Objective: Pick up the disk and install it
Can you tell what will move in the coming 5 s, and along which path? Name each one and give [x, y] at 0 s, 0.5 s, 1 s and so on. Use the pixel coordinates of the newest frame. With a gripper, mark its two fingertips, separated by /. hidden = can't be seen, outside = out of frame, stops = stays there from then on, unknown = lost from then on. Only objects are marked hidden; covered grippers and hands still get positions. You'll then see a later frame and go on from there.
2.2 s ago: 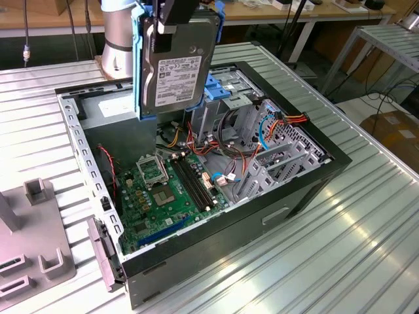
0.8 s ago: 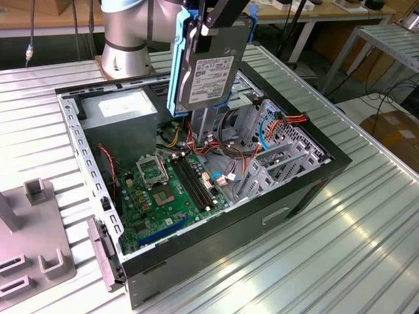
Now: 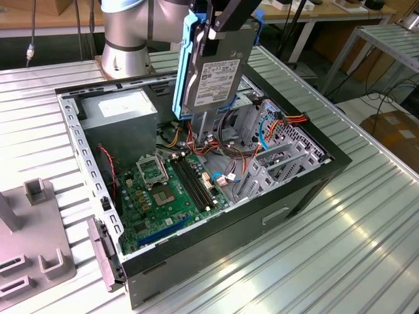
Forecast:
hard disk in blue caddy: [217, 65] [224, 72] [230, 79] [236, 86] [238, 88] [240, 90] [240, 90] [242, 89] [248, 88] [256, 87] [266, 85]
gripper: [198, 43]/[208, 54] [205, 50]/[215, 62] [211, 56]/[222, 69] [217, 63]/[229, 76] [221, 67]/[233, 81] [222, 68]/[234, 81] [222, 68]/[234, 81] [224, 67]/[236, 81] [230, 66]/[242, 80] [236, 65]/[249, 78] [248, 64]/[260, 76]

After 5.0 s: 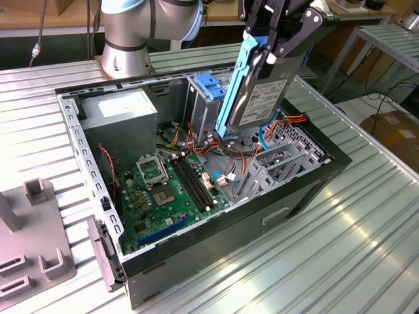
hard disk in blue caddy: [266, 85] [268, 84] [271, 84] [273, 83] [273, 83] [276, 85] [280, 88] [288, 94] [295, 100] [302, 105] [306, 107]
gripper: [248, 64]/[260, 76] [255, 62]/[268, 74] [258, 62]/[270, 74] [258, 62]/[270, 74] [258, 62]/[270, 74] [261, 64]/[273, 76] [267, 68]/[279, 80] [275, 72]/[288, 84] [282, 77]/[295, 90] [291, 84]/[305, 97] [297, 86]/[310, 99]

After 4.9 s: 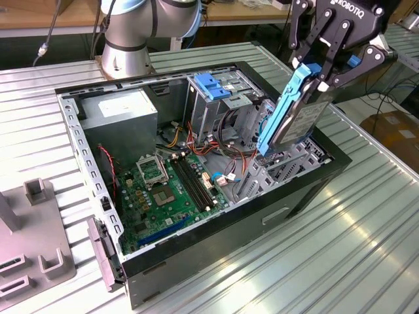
hard disk in blue caddy: [306, 107] [309, 108] [311, 108] [311, 109] [311, 111] [308, 116] [307, 118] [305, 119] [304, 120] [302, 122] [301, 123]
gripper: [295, 86]/[309, 99] [301, 86]/[314, 98] [303, 87]/[316, 99] [304, 87]/[317, 99] [304, 91]/[317, 103] [301, 94]/[313, 107] [299, 98]/[311, 111] [297, 101]/[310, 113] [296, 102]/[308, 114] stops

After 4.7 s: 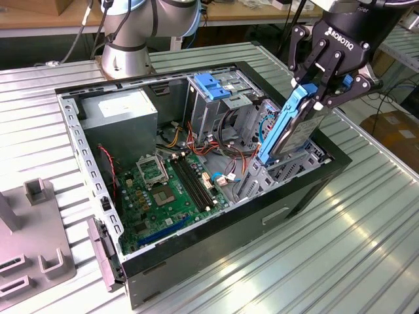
hard disk in blue caddy: [302, 122] [301, 124] [300, 126] [299, 128] [298, 130] [296, 133] [294, 137] [292, 140] [290, 143] [288, 145] [286, 148]
gripper: [294, 103]/[306, 115] [293, 104]/[305, 116] [293, 105]/[304, 117] [292, 107]/[303, 119] [290, 109]/[302, 121] [288, 113]/[300, 125] [287, 116]/[298, 128] [284, 120]/[295, 132] [283, 122]/[294, 134] [281, 126]/[292, 138] [279, 129]/[290, 141]

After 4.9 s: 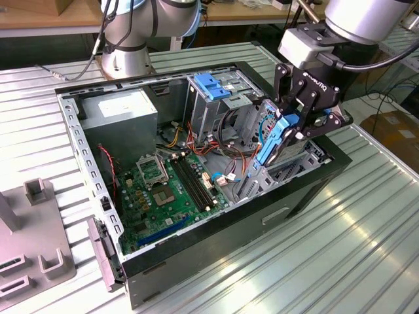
hard disk in blue caddy: [287, 147] [285, 150] [283, 152] [282, 155] [280, 157] [279, 159] [278, 161] [275, 166] [272, 170] stops
gripper: [280, 129]/[290, 140] [278, 131]/[288, 142] [276, 134]/[286, 146] [275, 138]/[284, 149] [273, 140]/[283, 152] [272, 143]/[281, 154] [271, 144]/[280, 156] [271, 144]/[280, 156] [270, 143]/[282, 157] [270, 143]/[282, 157] [273, 147]/[278, 153]

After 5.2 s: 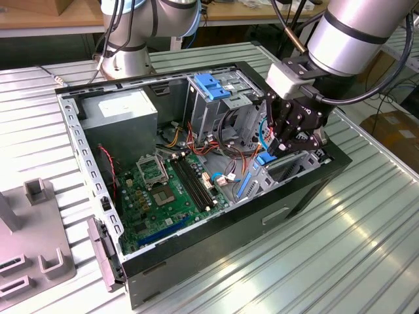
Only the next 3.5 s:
gripper: [275, 150]/[276, 150] [275, 150]/[276, 150] [275, 150]/[276, 150] [276, 150]/[276, 150] [279, 149]/[279, 149] [282, 147]/[282, 148] [284, 147]/[285, 147] [286, 145]/[286, 145]

